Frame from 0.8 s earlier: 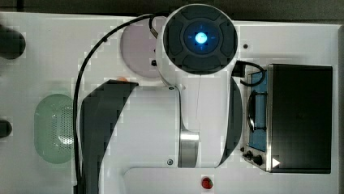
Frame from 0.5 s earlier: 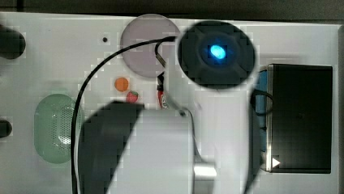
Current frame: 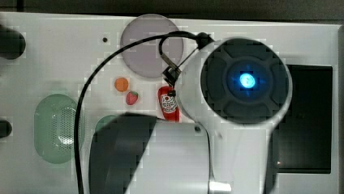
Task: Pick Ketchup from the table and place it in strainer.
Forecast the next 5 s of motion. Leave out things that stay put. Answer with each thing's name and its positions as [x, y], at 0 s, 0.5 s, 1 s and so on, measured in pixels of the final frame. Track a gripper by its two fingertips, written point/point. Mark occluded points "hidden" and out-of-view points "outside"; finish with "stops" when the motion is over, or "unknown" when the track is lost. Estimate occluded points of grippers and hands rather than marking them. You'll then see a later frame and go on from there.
red ketchup bottle: [169, 106] [169, 106] [169, 106] [169, 106] hidden [169, 106] hidden hidden hidden [61, 119] hidden
gripper: [205, 110]/[176, 83] [196, 96]/[166, 92] [188, 99]/[163, 103] [189, 99]/[166, 105] [181, 104]/[160, 110] [176, 111]/[161, 116] [179, 115]/[163, 120] [177, 106]/[156, 111] [116, 114]/[94, 117] [66, 129]/[46, 129] [66, 135]/[43, 133]

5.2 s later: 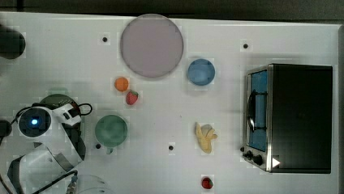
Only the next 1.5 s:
gripper: [73, 134]/[48, 131] [79, 114]/[52, 105] [103, 119]/[74, 98] [172, 126]/[148, 91]

